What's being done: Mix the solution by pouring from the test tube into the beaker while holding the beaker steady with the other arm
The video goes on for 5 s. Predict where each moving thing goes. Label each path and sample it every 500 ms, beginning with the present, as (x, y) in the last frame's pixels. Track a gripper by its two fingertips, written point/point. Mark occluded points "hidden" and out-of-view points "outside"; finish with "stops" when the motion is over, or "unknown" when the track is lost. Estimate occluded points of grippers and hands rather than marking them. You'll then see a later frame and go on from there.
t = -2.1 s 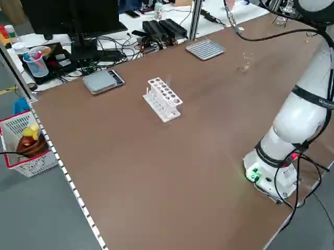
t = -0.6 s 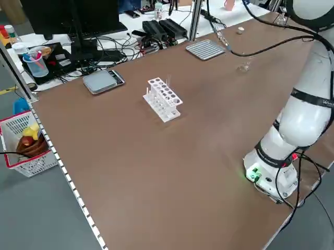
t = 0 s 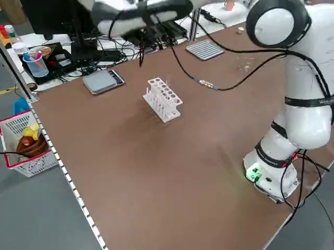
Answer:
left gripper: (165, 37)/(175, 44) (159, 55)/(169, 63) (161, 65)/(171, 73) (163, 72)/(172, 80) (163, 74)/(173, 82) (164, 75)/(173, 83) (164, 76)/(173, 84) (165, 77)/(172, 83) (166, 79)/(171, 82) (167, 78)/(170, 80) (168, 75)/(171, 78)
right gripper: outside outside outside (253, 29)/(264, 34) (257, 45)/(269, 50) (254, 51)/(267, 57) (250, 54)/(263, 61) (248, 55)/(260, 62) (246, 55)/(259, 62) (245, 56)/(257, 63) (244, 57)/(255, 65)

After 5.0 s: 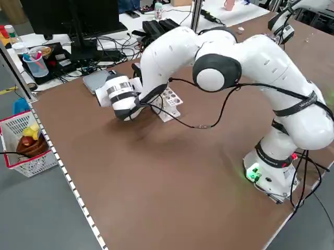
clear glass test tube: (168, 85) (168, 82) (168, 80) (168, 78) (168, 77) (169, 76) (169, 74) (169, 72) (170, 68) (177, 62) (183, 55)
left gripper: (168, 75)/(171, 78) (168, 72)/(171, 75) (168, 69)/(171, 72) (168, 68)/(171, 70) (168, 67)/(172, 69) (169, 66)/(172, 68) (169, 63)/(172, 66) (169, 61)/(172, 64) (171, 58)/(174, 60) (178, 51)/(181, 53) (185, 44)/(188, 46)

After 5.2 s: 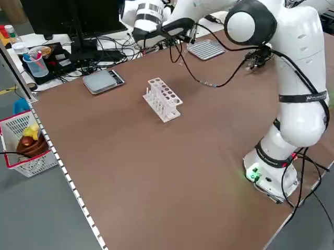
clear glass test tube: (185, 52) (204, 50) (217, 51) (229, 53) (237, 55) (238, 57) stops
left gripper: (187, 41)/(191, 43) (206, 39)/(210, 41) (220, 42)/(224, 43) (232, 45)/(236, 47) (240, 48)/(244, 50) (241, 50)/(245, 52) (242, 53)/(246, 54) stops

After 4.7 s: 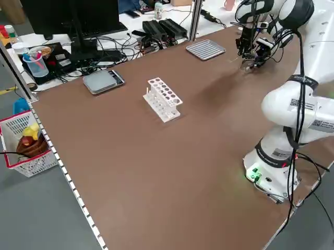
clear glass test tube: (241, 56) (240, 55) (240, 54) (240, 53) (240, 52) (241, 52) stops

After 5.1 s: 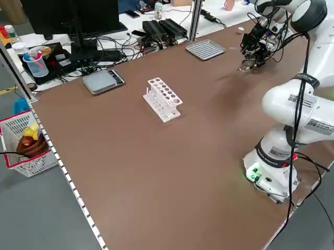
clear glass test tube: (242, 49) (230, 47) (216, 40) (202, 35) (189, 39) hidden hidden hidden hidden hidden hidden
left gripper: (243, 48)/(244, 52) (232, 45)/(234, 49) (218, 37)/(220, 40) (204, 30)/(207, 33) (190, 31)/(193, 34) (179, 40)/(183, 42) (172, 53)/(176, 55) (167, 62)/(170, 65) (165, 66)/(168, 68) (164, 68)/(167, 70) (163, 69)/(166, 72)
right gripper: (243, 61)/(250, 68) (243, 61)/(250, 68) (243, 61)/(250, 68) (242, 61)/(251, 68) (242, 60)/(252, 69) (243, 56)/(254, 64) (245, 50)/(257, 57) (246, 42)/(257, 48) (243, 31)/(254, 37) (244, 25)/(252, 29) (246, 20)/(251, 21)

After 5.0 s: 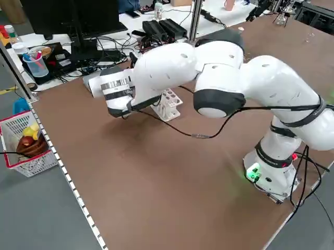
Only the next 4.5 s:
left gripper: (163, 69)/(166, 72) (163, 70)/(166, 72) (163, 70)/(166, 73) (163, 71)/(166, 74) (163, 72)/(167, 75) (164, 72)/(167, 75) (164, 74)/(167, 77) (165, 77)/(168, 79) stops

